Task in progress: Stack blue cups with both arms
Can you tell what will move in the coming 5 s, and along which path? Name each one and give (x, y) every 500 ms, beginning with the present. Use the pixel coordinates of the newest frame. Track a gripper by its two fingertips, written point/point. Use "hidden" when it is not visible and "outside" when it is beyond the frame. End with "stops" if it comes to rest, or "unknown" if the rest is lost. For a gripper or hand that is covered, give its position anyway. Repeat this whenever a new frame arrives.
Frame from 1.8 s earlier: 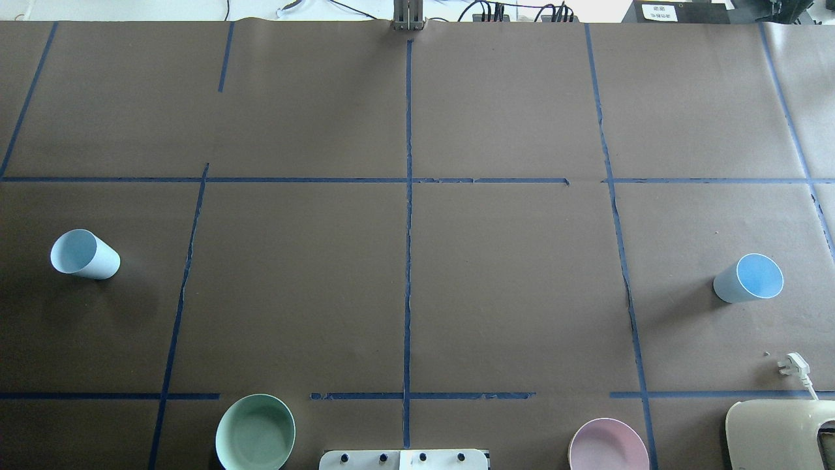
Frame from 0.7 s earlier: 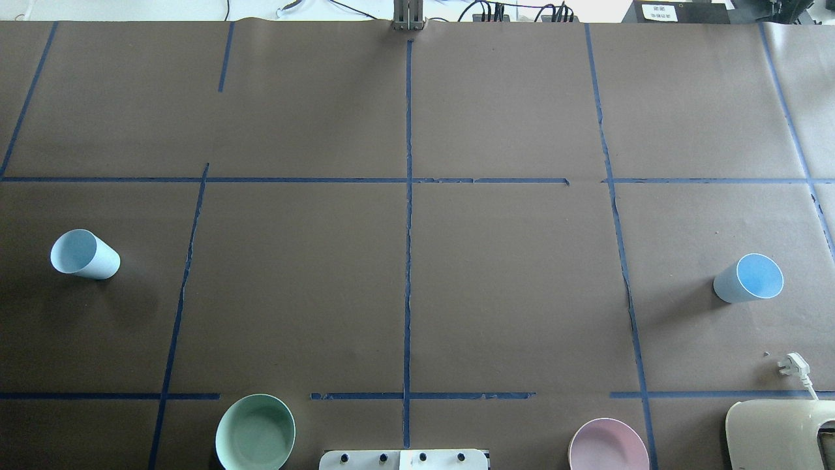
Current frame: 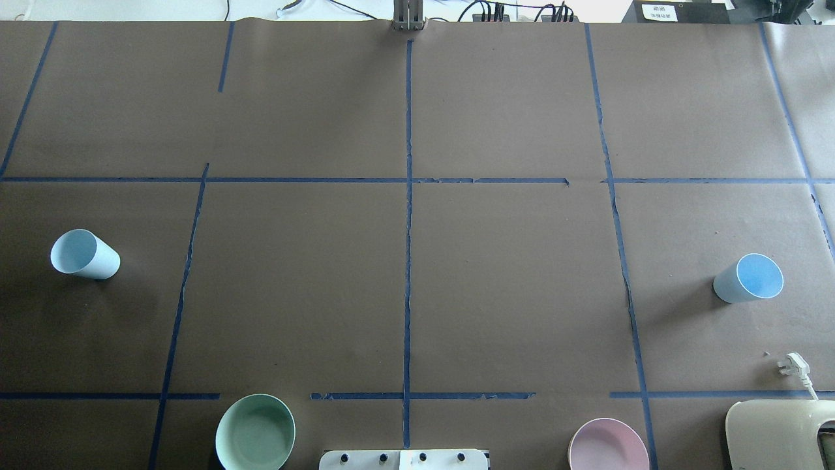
light blue cup: (85, 255) (85, 255) (90, 255) (96, 255) (102, 256) (232, 225) (348, 214) (399, 234) (415, 244) stops
robot's left gripper: outside/(8, 211) (19, 232)/(68, 237) (37, 253)/(84, 259) (68, 258)/(87, 259) (105, 258)/(107, 258) (218, 213)/(220, 213) (358, 231)/(360, 231) (397, 253)/(399, 253) (385, 253)/(402, 251) (310, 212)/(361, 211) (108, 145)/(158, 158)

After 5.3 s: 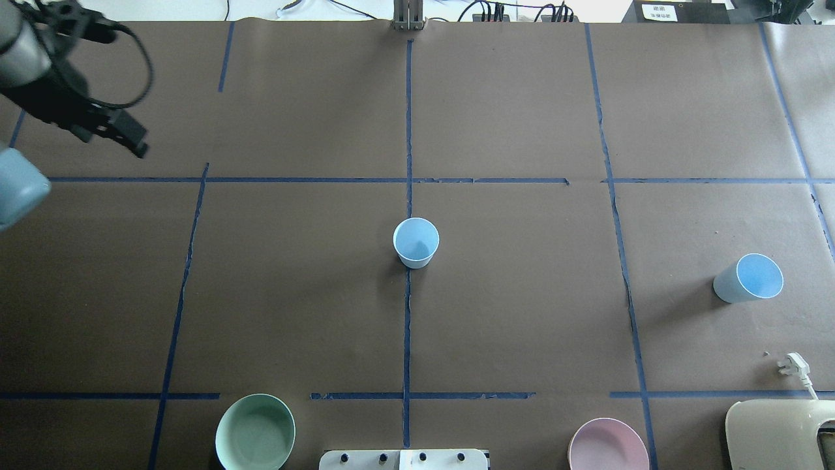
blue cup: (749, 278) (749, 278) (749, 278) (749, 278) (749, 278) (745, 275) (709, 251) (603, 206) (466, 191) (413, 207) (412, 220)
robot's left gripper: outside/(28, 146) outside outside outside outside outside outside outside outside stops
robot's right gripper: outside outside (784, 217)/(834, 219) (764, 255)/(814, 255) (755, 281)/(802, 279) (749, 277)/(769, 276) (725, 259)/(727, 259) (594, 201)/(596, 201) (480, 199)/(482, 200) (421, 220)/(423, 220) (425, 229)/(427, 230)

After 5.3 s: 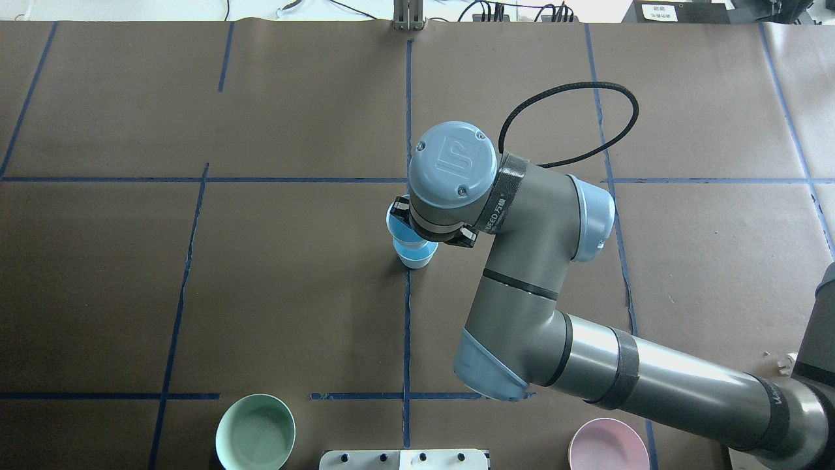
robot's right gripper: (428, 235)/(430, 236) (420, 245)/(437, 251) (449, 206)/(502, 219) (640, 157)/(692, 154) outside outside stops

